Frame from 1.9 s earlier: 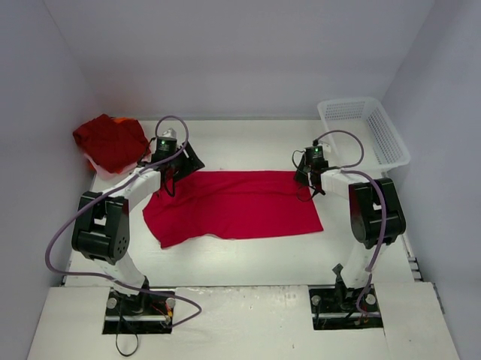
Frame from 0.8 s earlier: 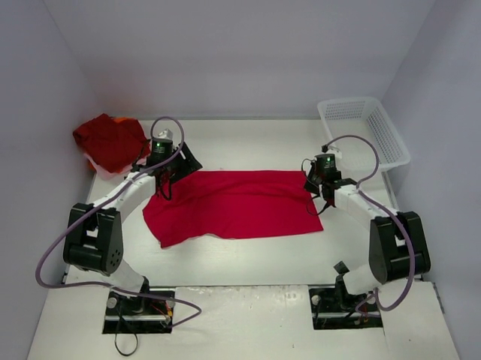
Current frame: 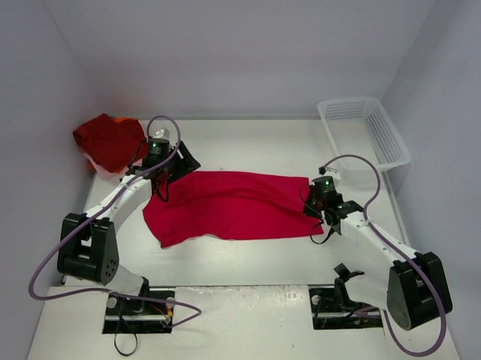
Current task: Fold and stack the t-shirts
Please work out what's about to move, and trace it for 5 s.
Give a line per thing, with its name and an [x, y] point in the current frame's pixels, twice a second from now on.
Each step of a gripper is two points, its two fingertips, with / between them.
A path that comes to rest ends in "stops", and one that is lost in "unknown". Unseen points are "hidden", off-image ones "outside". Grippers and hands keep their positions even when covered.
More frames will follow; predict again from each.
left gripper: [200, 166]/[185, 175] [200, 166]/[185, 175] [200, 171]/[185, 180] [198, 173]/[183, 182] stops
right gripper: [304, 211]/[306, 214] [295, 208]/[308, 214] [284, 197]/[299, 203] [284, 192]/[299, 199] [284, 188]/[300, 194] [288, 189]/[300, 195] [292, 191]/[299, 195] [296, 193]/[299, 196] [296, 192]/[298, 195] [296, 192]/[298, 194] [298, 189]/[300, 191]

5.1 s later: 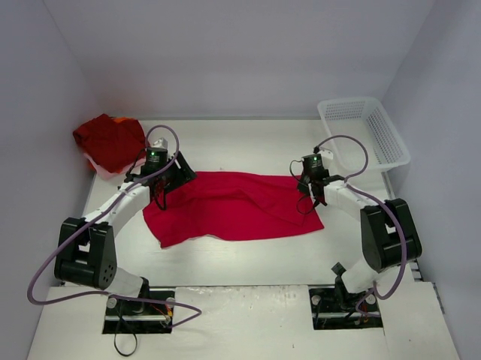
right gripper: [298, 188]/[301, 191] [300, 187]/[302, 189] [300, 187]/[302, 189] [300, 187]/[304, 190] [299, 193]/[305, 197] [298, 197]/[306, 201] [300, 198]/[304, 201] [301, 198]/[304, 200] [301, 191]/[303, 193] [299, 181]/[302, 183] [297, 180]/[299, 182]

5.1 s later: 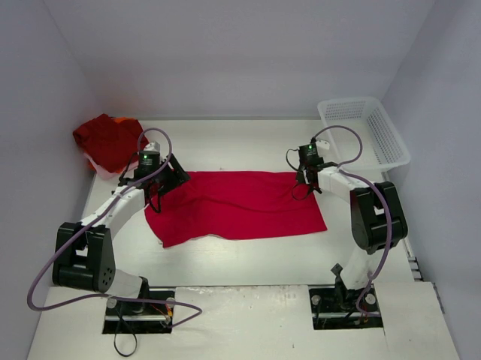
crimson t-shirt: [229, 205] [229, 205] [229, 205] [229, 205] [229, 205] [231, 204] [234, 203] [238, 201] [239, 198] stops
left gripper: [190, 178]/[175, 187] [189, 180]/[174, 189] [188, 180]/[173, 189] [189, 179]/[174, 189] [192, 177]/[178, 187] [192, 181]/[178, 191] [190, 189]/[175, 200] [191, 185]/[177, 196] [192, 178]/[178, 189] [193, 181]/[178, 191] [199, 204]/[184, 215]
right gripper: [297, 180]/[299, 182] [296, 176]/[300, 179] [286, 174]/[300, 180] [271, 176]/[287, 183] [269, 181]/[285, 188] [270, 181]/[286, 188] [273, 179]/[289, 185] [288, 178]/[303, 186] [289, 178]/[304, 185] [291, 181]/[306, 188] [292, 194]/[307, 201]

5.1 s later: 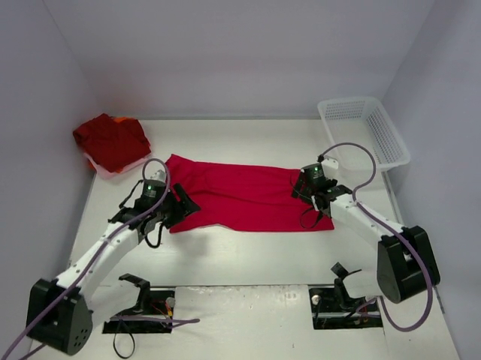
left gripper: [201, 209]/[185, 220] [198, 219]/[183, 231] [196, 226]/[182, 239] [195, 226]/[181, 240] [194, 225]/[180, 240] [189, 219]/[176, 235] [189, 217]/[179, 229] [180, 224]/[178, 227] [178, 225]/[177, 228] [175, 224]/[173, 227] [171, 221]/[169, 224]
right gripper: [292, 196]/[307, 203] [295, 205]/[310, 213] [297, 209]/[312, 218] [297, 209]/[312, 217] [298, 209]/[311, 217] [298, 209]/[311, 217] [298, 209]/[311, 217] [299, 207]/[312, 215] [301, 202]/[313, 210] [300, 204]/[312, 212] [297, 212]/[309, 219]

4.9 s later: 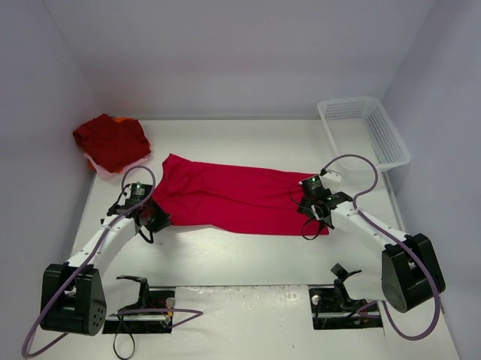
crimson t-shirt: [235, 197] [234, 198] [234, 198] [232, 199] [228, 200] [226, 201] [223, 202] stops
left gripper: [171, 221]/[169, 224] [170, 221]/[168, 224] [170, 221]/[168, 224] [166, 222]/[164, 225] [161, 222]/[160, 225] [159, 224]/[157, 227] [156, 226]/[155, 229] [156, 226]/[154, 229] [153, 226]/[151, 229] stops
right gripper: [298, 211]/[310, 218] [290, 220]/[302, 228] [282, 228]/[294, 235] [281, 230]/[292, 236] [280, 233]/[289, 238] [280, 234]/[287, 239] [280, 236]/[284, 239] [281, 236]/[284, 238] [280, 240]/[282, 243] stops

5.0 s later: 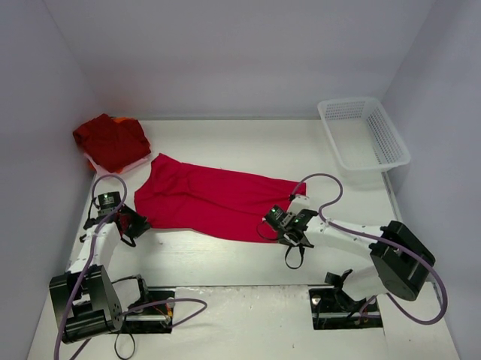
crimson t-shirt: [220, 202] [219, 200] [218, 198] [217, 192] [216, 189] [212, 185] [211, 186] stops
left gripper: [151, 225]/[150, 228] [149, 218]/[147, 221] [145, 209]/[144, 212] [144, 198]/[142, 201] [144, 191]/[142, 194] [140, 176]/[138, 179] [141, 176]/[139, 179] [140, 173]/[138, 176] [140, 172]/[138, 175] [141, 170]/[140, 173] [144, 164]/[142, 166]
right gripper: [278, 240]/[280, 242] [274, 232]/[277, 234] [270, 223]/[272, 225] [272, 213]/[274, 216] [271, 204]/[274, 206] [272, 197]/[274, 200] [271, 192]/[273, 194] [269, 187]/[271, 190] stops

